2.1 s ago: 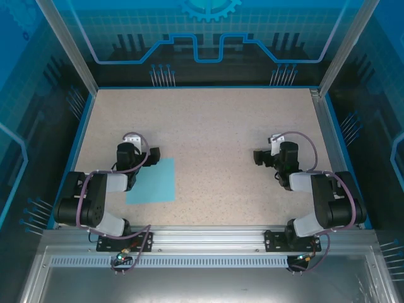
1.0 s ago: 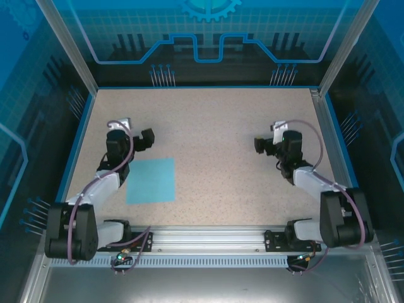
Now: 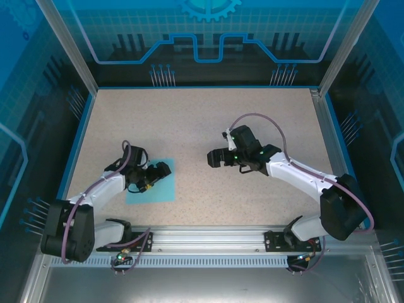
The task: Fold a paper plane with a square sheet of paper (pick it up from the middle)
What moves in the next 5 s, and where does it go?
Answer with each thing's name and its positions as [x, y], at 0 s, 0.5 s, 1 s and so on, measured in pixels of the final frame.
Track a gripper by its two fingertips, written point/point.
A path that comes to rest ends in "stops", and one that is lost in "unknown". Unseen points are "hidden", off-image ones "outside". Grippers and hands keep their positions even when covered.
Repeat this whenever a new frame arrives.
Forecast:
light blue square paper: [151, 181] [168, 173] [181, 167] [181, 167] [184, 167] [197, 166] [211, 164] [214, 164] stops
robot's left gripper: [153, 184]/[168, 174] [169, 179]/[183, 169] [176, 169]/[192, 159] [143, 166]/[160, 155] [141, 169]/[158, 157] [145, 170]/[161, 159] [158, 169]/[174, 160] [163, 166]/[179, 158] [167, 164]/[183, 158] [161, 161]/[178, 154] [163, 164]/[179, 155]
robot's right gripper: [211, 158]/[230, 155] [223, 162]/[244, 162] [222, 159]/[242, 161] [186, 160]/[206, 160] [174, 161]/[192, 161] [186, 169]/[203, 170] [213, 164]/[231, 166] [208, 165]/[226, 165] [213, 167]/[231, 166] [206, 155]/[227, 152] [204, 161]/[225, 158]

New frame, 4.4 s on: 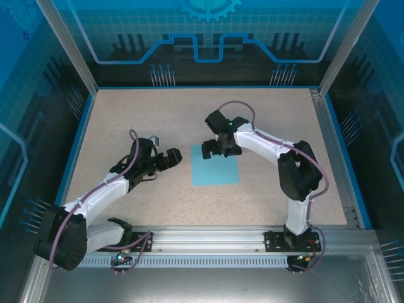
robot's right gripper: [209, 156]/[230, 153] [204, 160]/[226, 157] [203, 163]/[224, 160] [204, 165]/[225, 162] [204, 164]/[224, 162] [204, 163]/[225, 160] [204, 164]/[224, 162] [204, 164]/[224, 162] [205, 164]/[222, 162] stops

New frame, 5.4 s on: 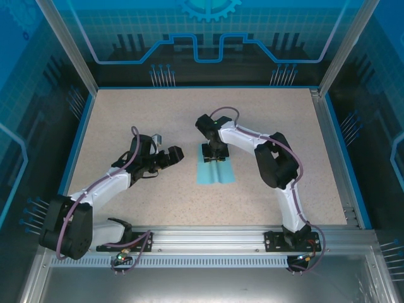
light blue square paper: [215, 163] [198, 153] [202, 156] [206, 160] [210, 163] [211, 163] stops
robot's left gripper: [166, 162]/[182, 154] [167, 161]/[183, 153] [176, 163]/[190, 155] [185, 166]/[198, 159] [195, 165]/[202, 161] [200, 164]/[202, 163] [203, 165]/[203, 165] [204, 165]/[204, 165] [198, 166]/[203, 163] [188, 159]/[195, 156] [185, 159]/[192, 156]
robot's right gripper: [209, 161]/[217, 161] [198, 150]/[204, 152] [203, 155]/[210, 159] [209, 160]/[218, 165] [213, 160]/[222, 166] [213, 161]/[223, 166] [216, 160]/[226, 165] [216, 164]/[225, 168] [217, 165]/[227, 169] [215, 166]/[226, 169] [214, 166]/[227, 169]

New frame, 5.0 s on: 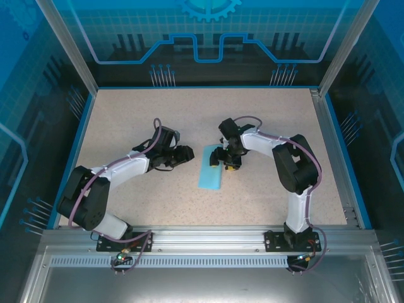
robot's left gripper: [185, 159]/[192, 156] [184, 161]/[191, 157] [185, 161]/[192, 158] [195, 162]/[195, 162] [204, 163]/[204, 163] [205, 164]/[205, 164] stops
robot's right gripper: [214, 166]/[227, 169] [214, 167]/[227, 169] [214, 167]/[227, 169] [214, 167]/[227, 169] [214, 167]/[227, 170] [214, 167]/[227, 170] [214, 167]/[227, 169] [220, 160]/[230, 163] [213, 161]/[213, 161] [217, 169]/[217, 169] [219, 171]/[219, 171]

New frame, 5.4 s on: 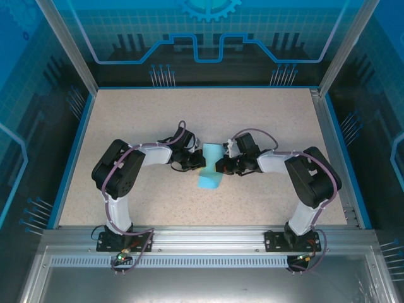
robot's right gripper: [215, 170]/[215, 170] [218, 176]/[218, 176] [217, 173]/[217, 173] [218, 179]/[218, 179] [214, 180]/[215, 180] [216, 184]/[217, 184] [215, 187]/[216, 187] [216, 187]/[216, 187] [217, 189]/[218, 189] [217, 176]/[217, 176] [219, 177]/[220, 177]

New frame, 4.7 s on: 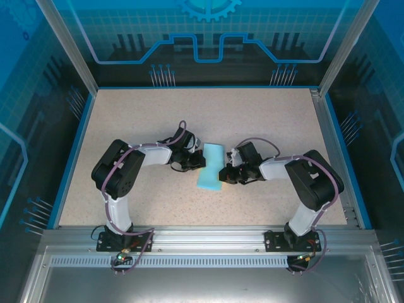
robot's right gripper: [218, 179]/[219, 179] [218, 166]/[219, 167] [219, 170]/[219, 171] [218, 158]/[219, 158] [219, 162]/[220, 162] [220, 153]/[221, 153] [221, 152]/[222, 153] [222, 152]/[223, 152] [222, 148]/[222, 148] stops

